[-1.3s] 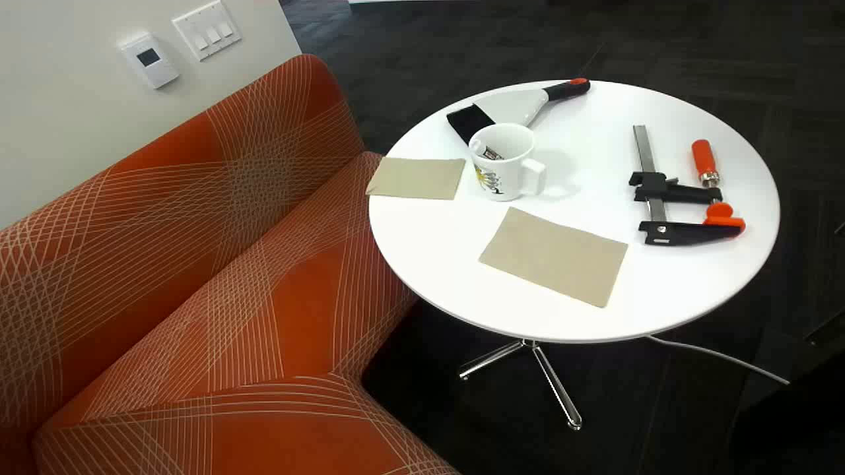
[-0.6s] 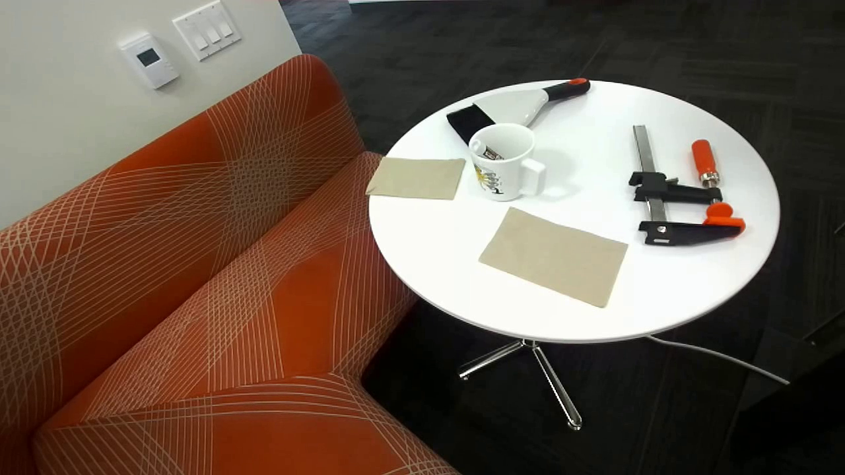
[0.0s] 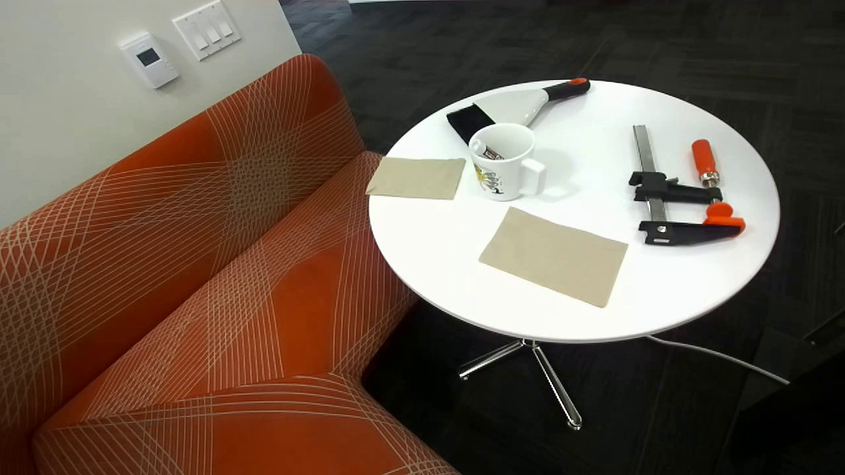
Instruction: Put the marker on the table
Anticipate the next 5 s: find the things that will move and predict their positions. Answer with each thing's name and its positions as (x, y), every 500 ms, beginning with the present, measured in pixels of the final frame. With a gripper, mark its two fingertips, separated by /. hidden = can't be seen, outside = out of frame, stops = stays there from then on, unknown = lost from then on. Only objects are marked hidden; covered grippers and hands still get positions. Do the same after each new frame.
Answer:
gripper: outside outside outside outside outside outside/(587, 23) (528, 46)/(579, 69) (522, 52)/(574, 74) (513, 75)/(564, 99) (500, 108)/(548, 131) (495, 132)/(519, 143)

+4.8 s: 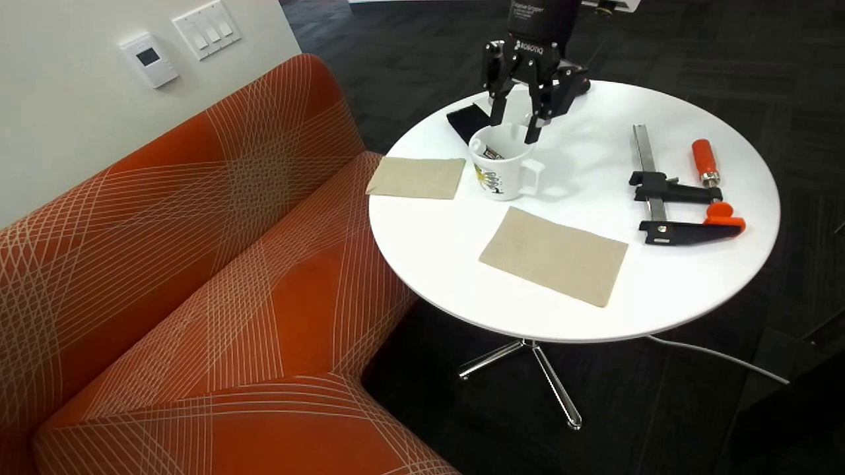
white marker with dark cap: (495, 158) (495, 158) (495, 158) (494, 151) (496, 111) (536, 50) (583, 56) (587, 92) (592, 129) (593, 158) (590, 175)
gripper: (497, 125)/(532, 142) (494, 139)/(506, 145) (486, 149)/(504, 158) (487, 152)/(496, 157) (487, 104)/(496, 109) (535, 34)/(544, 40) (578, 48)/(586, 54) (581, 86)/(591, 92) (584, 127)/(596, 133) (583, 153)/(602, 159) (563, 138)/(615, 157)

